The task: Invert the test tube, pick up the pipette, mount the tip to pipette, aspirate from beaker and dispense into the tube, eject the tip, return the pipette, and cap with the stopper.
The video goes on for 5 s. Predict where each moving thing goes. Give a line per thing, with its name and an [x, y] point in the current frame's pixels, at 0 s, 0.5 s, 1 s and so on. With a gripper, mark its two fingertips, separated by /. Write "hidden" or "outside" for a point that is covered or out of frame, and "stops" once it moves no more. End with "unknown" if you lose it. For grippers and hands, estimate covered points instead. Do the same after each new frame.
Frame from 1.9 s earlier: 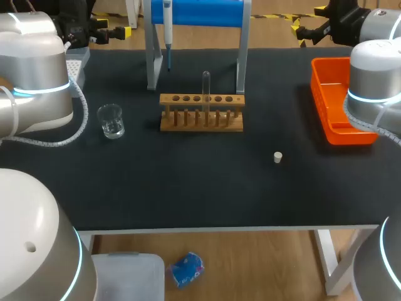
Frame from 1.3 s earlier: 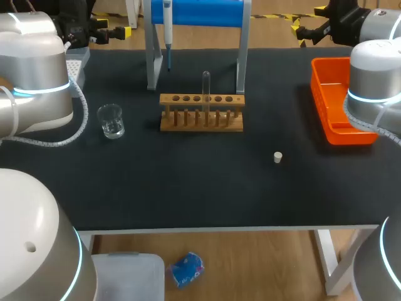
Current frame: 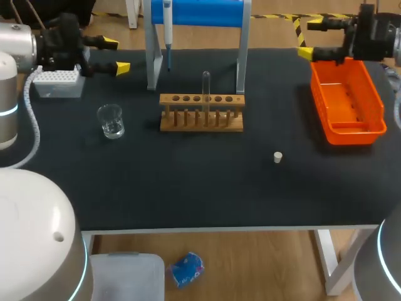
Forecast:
clear glass test tube: [206, 98] [206, 98] [206, 98] [206, 98] [206, 98] [206, 98] [206, 98] [206, 98] [206, 98] [207, 94] [208, 89]
robot's left gripper: [119, 46]/[129, 64] [122, 50]/[130, 71] [137, 66]/[142, 88] [140, 65]/[145, 87] [160, 80]/[164, 103] stops
robot's right gripper: [296, 50]/[304, 27] [297, 61]/[299, 38] [283, 87]/[279, 62] [280, 89]/[275, 65] [249, 94]/[245, 72] [220, 94]/[216, 73] [201, 93]/[198, 74] [198, 87]/[196, 78] [198, 86]/[197, 81] [199, 81]/[198, 77] [201, 76]/[200, 71]

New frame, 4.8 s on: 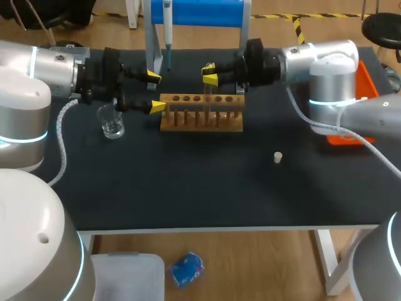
clear glass test tube: [208, 92] [208, 85] [211, 79] [219, 77] [224, 80] [227, 83] [231, 87] [225, 89] [218, 90] [215, 92] [214, 94]
robot's left gripper: [161, 80]/[165, 104] [161, 80]/[165, 104] [161, 80]/[165, 104] [169, 74]/[171, 106] [175, 70]/[175, 106] [181, 77]/[177, 111] [187, 85]/[183, 110] [201, 101]/[197, 122] [210, 100]/[205, 122] [217, 97]/[212, 118] [219, 97]/[215, 116]
robot's right gripper: [201, 78]/[200, 74] [200, 72]/[198, 67] [201, 61]/[200, 56] [215, 53]/[213, 51] [216, 51]/[214, 51] [218, 51]/[215, 55] [222, 57]/[220, 62] [217, 62]/[215, 66] [209, 64]/[207, 69] [205, 67]/[204, 72] [203, 70]/[202, 75]

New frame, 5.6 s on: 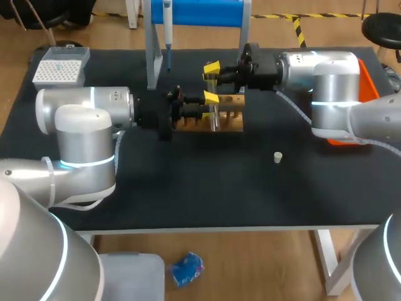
clear glass test tube: [212, 96] [208, 93] [203, 91] [199, 85] [196, 81] [198, 77] [201, 77] [207, 73] stops
robot's left gripper: [219, 102]/[217, 110] [220, 106]/[218, 111] [213, 101]/[212, 107] [204, 85]/[205, 92] [198, 80]/[199, 88] [202, 69]/[204, 77] [207, 68]/[208, 75] [209, 61]/[211, 67] [218, 60]/[219, 66] [214, 59]/[216, 64] [213, 60]/[215, 66]
robot's right gripper: [202, 71]/[201, 76] [202, 72]/[201, 77] [211, 61]/[206, 80] [232, 55]/[222, 62] [239, 63]/[226, 55] [246, 71]/[235, 55] [245, 87]/[238, 62] [246, 97]/[245, 70] [250, 106]/[248, 81] [248, 107]/[244, 83] [248, 107]/[244, 82]

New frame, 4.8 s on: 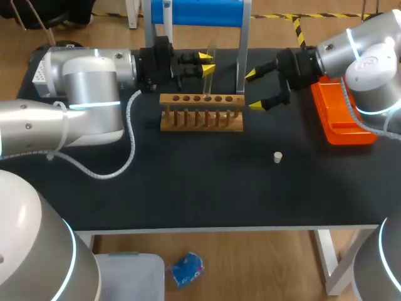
clear glass test tube: [209, 70] [209, 72] [210, 73] [211, 76] [210, 80] [209, 83] [208, 86] [208, 89] stops
robot's left gripper: [213, 60]/[215, 65] [213, 62]/[214, 67] [214, 64]/[216, 69] [215, 65]/[216, 70] [214, 69]/[215, 74] [213, 73]/[214, 78] [212, 77]/[214, 81] [211, 80]/[212, 84] [210, 82]/[211, 86] [202, 74]/[207, 89] [176, 65]/[186, 85]

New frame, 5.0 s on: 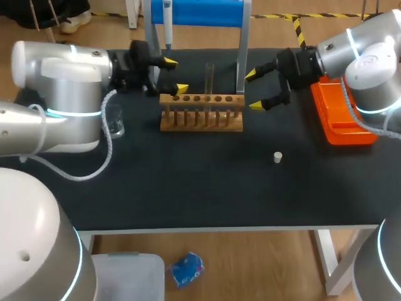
robot's left gripper: [176, 65]/[186, 85] [153, 63]/[167, 83] [137, 57]/[153, 74] [92, 54]/[111, 67] [74, 57]/[94, 66] [69, 55]/[89, 63] [50, 64]/[73, 71] [45, 65]/[68, 72] [47, 66]/[69, 73] [47, 66]/[69, 73] [51, 66]/[66, 70]
robot's right gripper: [248, 107]/[244, 82] [248, 107]/[244, 82] [250, 106]/[246, 82] [260, 121]/[256, 95] [264, 139]/[257, 112] stops

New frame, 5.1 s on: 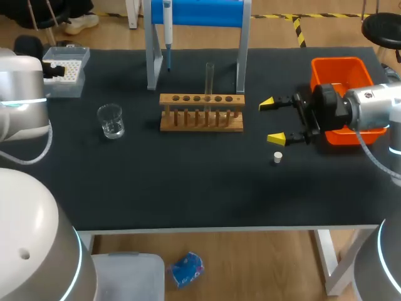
robot's left gripper: [51, 65]/[65, 69] [51, 64]/[62, 67] [55, 64]/[63, 67] [57, 65]/[63, 66] [55, 64]/[61, 66] [56, 64]/[61, 66] [58, 65]/[60, 65] [58, 64]/[60, 64] [55, 57]/[57, 57] [55, 44]/[57, 44] [89, 44]/[90, 45]

